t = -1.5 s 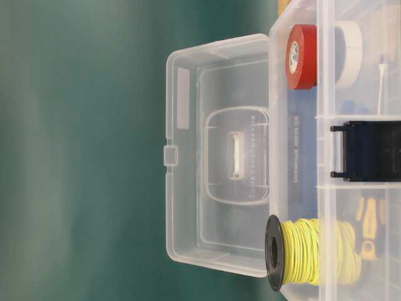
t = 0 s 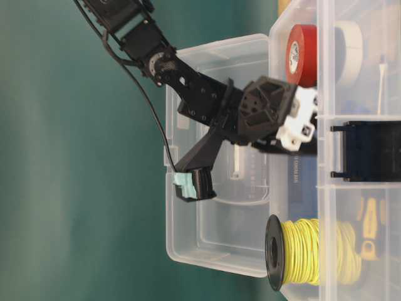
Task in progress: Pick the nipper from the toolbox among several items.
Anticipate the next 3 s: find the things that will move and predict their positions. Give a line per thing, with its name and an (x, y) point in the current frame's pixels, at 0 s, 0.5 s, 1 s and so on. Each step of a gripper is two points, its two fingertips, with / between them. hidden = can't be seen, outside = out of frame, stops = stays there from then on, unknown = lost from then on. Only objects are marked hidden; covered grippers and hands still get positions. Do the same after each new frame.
blue-handled nipper: (356, 152) (297, 152) (251, 152) hidden hidden hidden hidden
black robot gripper: (355, 148)/(347, 150) (294, 148)/(289, 151) (247, 147)/(243, 151) outside outside outside (310, 85)/(273, 107)

